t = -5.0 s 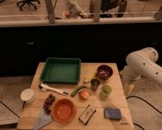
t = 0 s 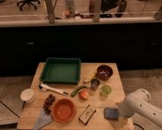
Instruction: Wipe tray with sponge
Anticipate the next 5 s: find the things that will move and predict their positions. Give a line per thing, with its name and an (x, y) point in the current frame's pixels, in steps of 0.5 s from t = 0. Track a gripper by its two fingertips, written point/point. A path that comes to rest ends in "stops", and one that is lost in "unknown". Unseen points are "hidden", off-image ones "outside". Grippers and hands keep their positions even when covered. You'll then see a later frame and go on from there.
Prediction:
robot gripper: (120, 127)/(119, 107) (120, 127)/(119, 107) (120, 127)/(118, 107) (120, 127)/(118, 107) (120, 128)/(117, 106) (120, 128)/(117, 106) (120, 128)/(117, 106) (120, 128)/(116, 106) (120, 128)/(116, 105) stops

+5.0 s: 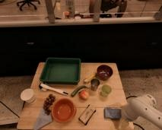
robot gripper: (120, 128)/(115, 105) (120, 128)/(115, 105) (119, 128)/(115, 105) (119, 127)/(115, 105) (118, 127)/(114, 105) (118, 127)/(114, 105) (117, 127)/(114, 105) (116, 127)/(114, 105) (116, 127)/(114, 105) stops

